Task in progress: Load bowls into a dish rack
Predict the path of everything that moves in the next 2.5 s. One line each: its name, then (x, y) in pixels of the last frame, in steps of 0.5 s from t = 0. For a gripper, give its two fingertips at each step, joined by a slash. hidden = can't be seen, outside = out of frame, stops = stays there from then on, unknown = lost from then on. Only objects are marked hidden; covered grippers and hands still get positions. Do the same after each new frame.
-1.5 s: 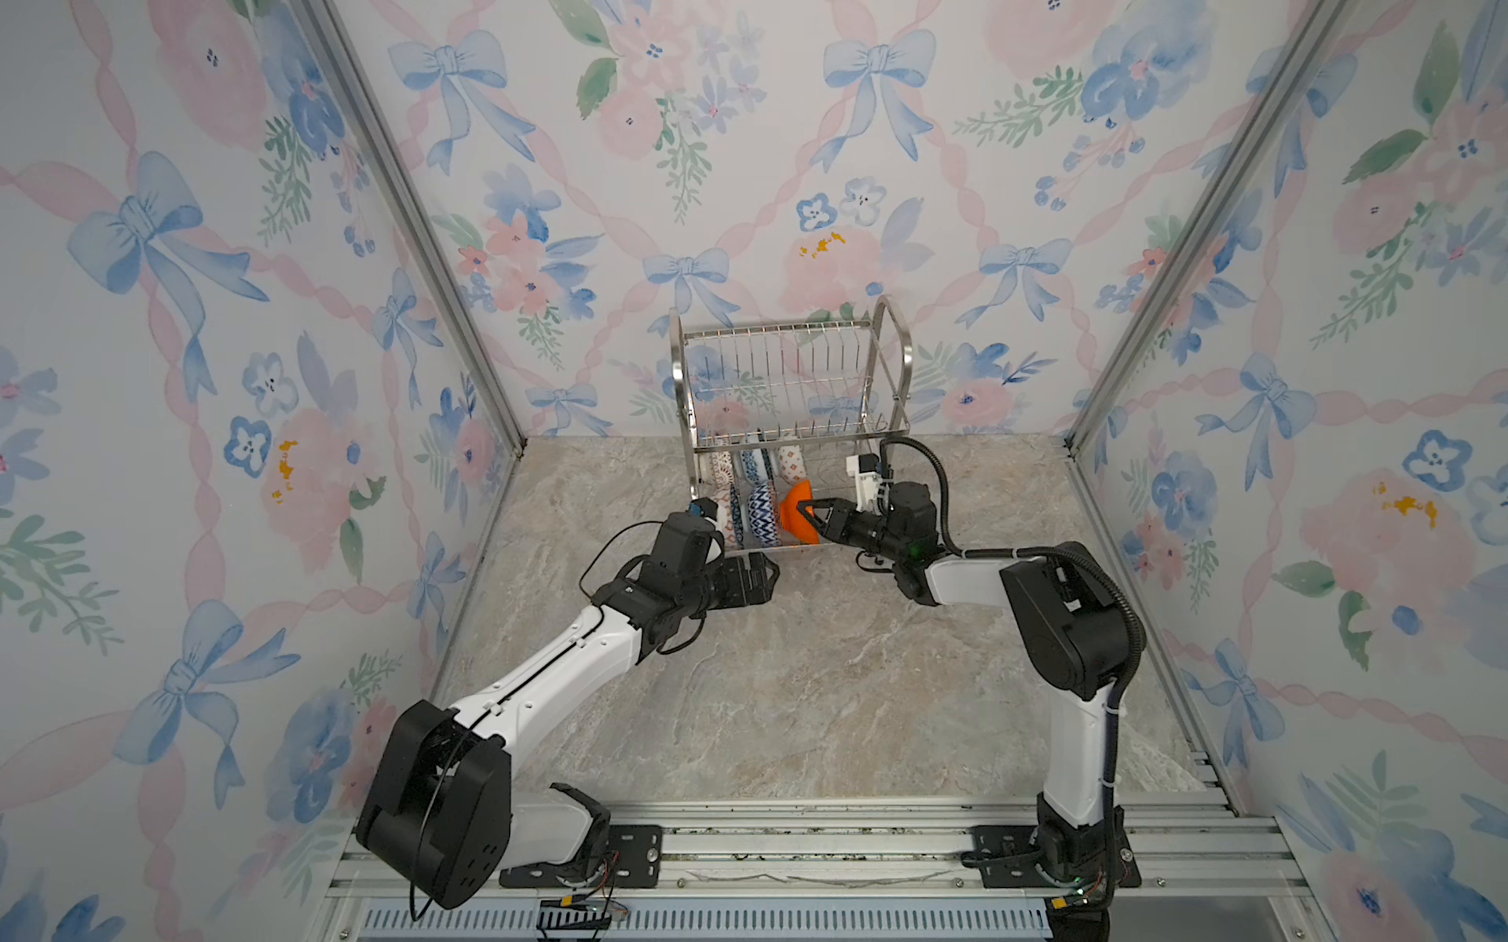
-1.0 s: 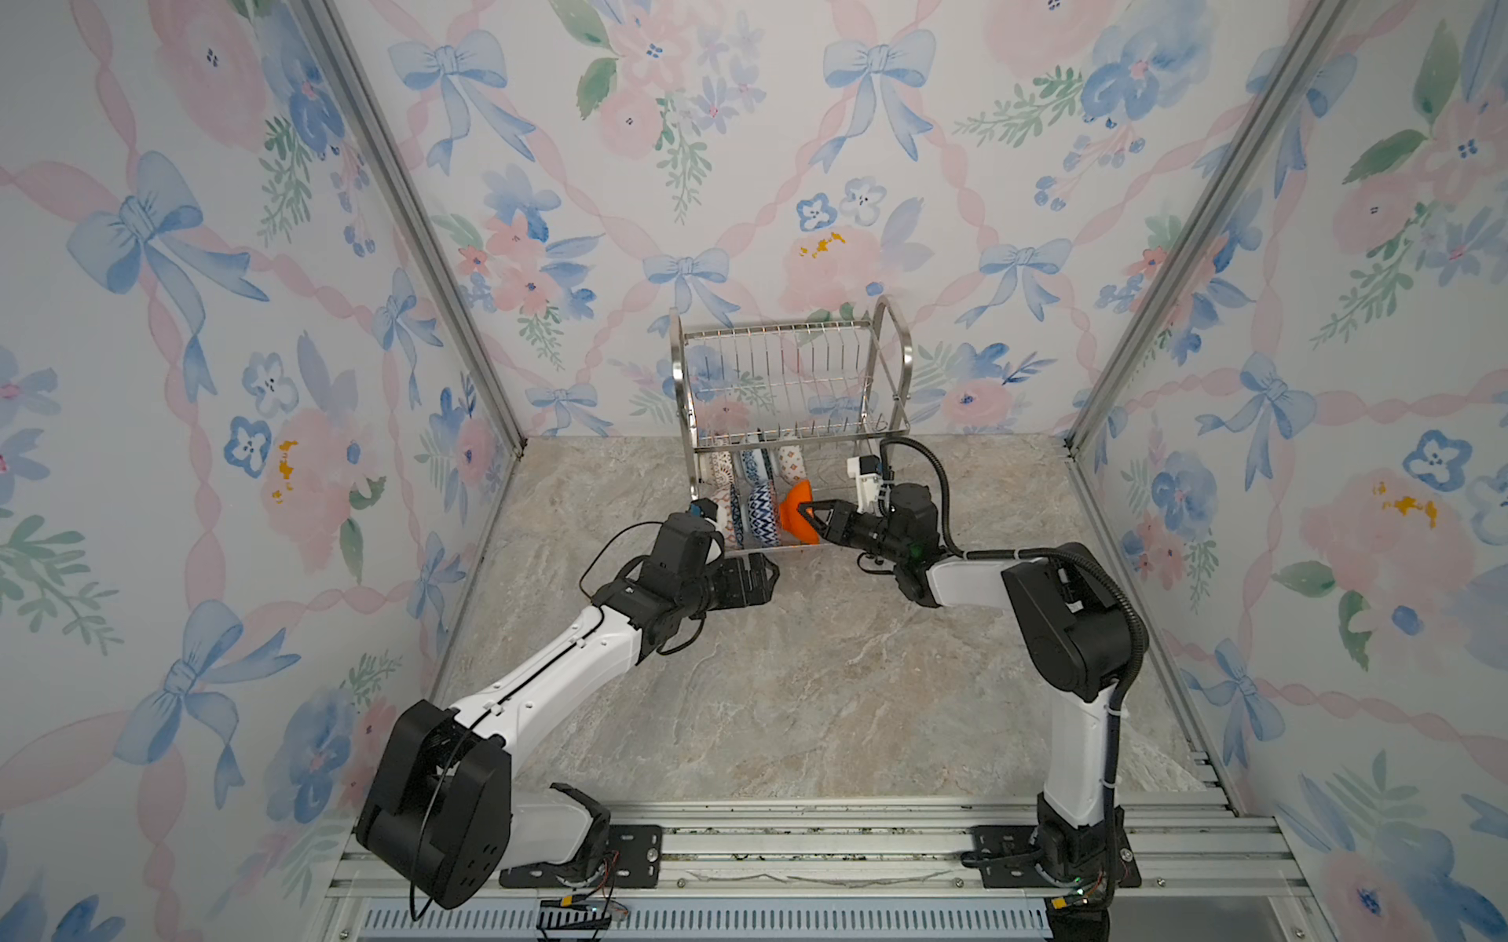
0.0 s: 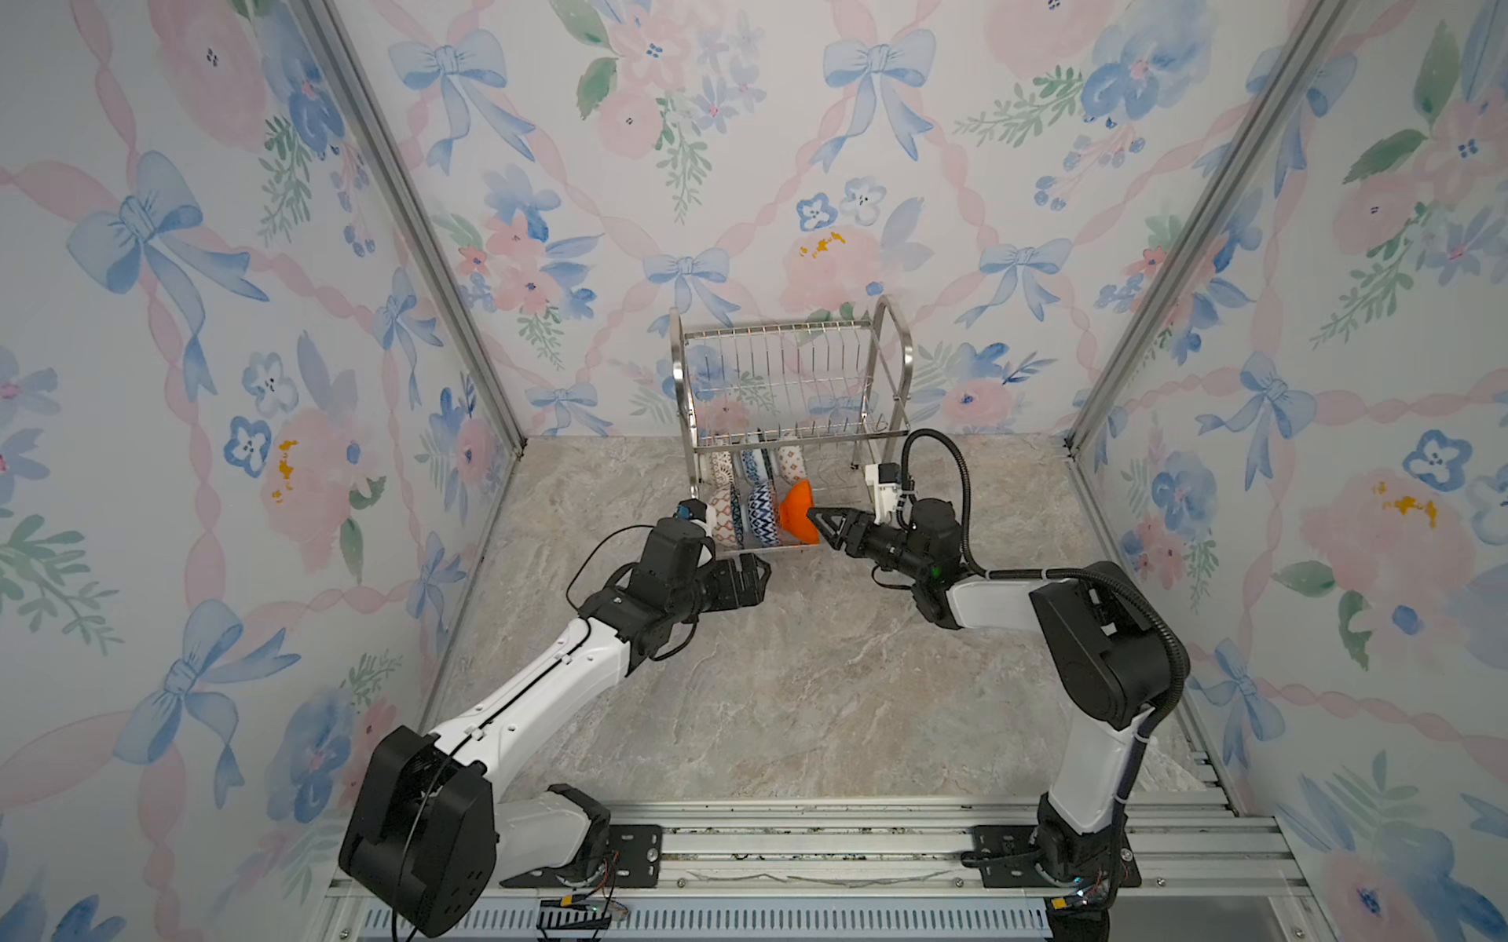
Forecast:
robot's left gripper: (716, 578)/(769, 570) (708, 579)/(761, 570) (622, 560)/(684, 544) (537, 607)/(599, 585) (572, 586)/(632, 578) (577, 576)/(636, 570)
robot's right gripper: (808, 512)/(822, 514) (812, 521)/(827, 523) (853, 521)/(889, 516) (1005, 537)/(1068, 556) (991, 576)/(1052, 585) (991, 562)/(1050, 571)

